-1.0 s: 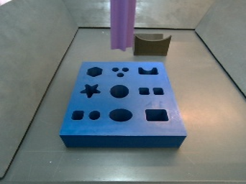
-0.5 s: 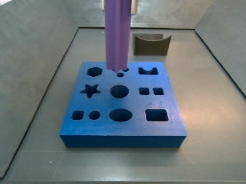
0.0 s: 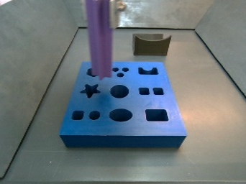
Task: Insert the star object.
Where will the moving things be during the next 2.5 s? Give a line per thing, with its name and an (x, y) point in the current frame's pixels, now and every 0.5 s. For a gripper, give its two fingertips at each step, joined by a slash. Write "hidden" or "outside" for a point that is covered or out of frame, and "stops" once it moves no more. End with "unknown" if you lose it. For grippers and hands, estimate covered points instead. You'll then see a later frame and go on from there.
purple star-shaped peg: (100, 39) (88, 51) (85, 57) (84, 64) (84, 72) (83, 80)
robot gripper: (87, 24)/(114, 27) (74, 38)/(100, 42) (72, 44)/(97, 49) (71, 52)/(96, 57) (71, 61)/(95, 66) (70, 70)/(94, 75)

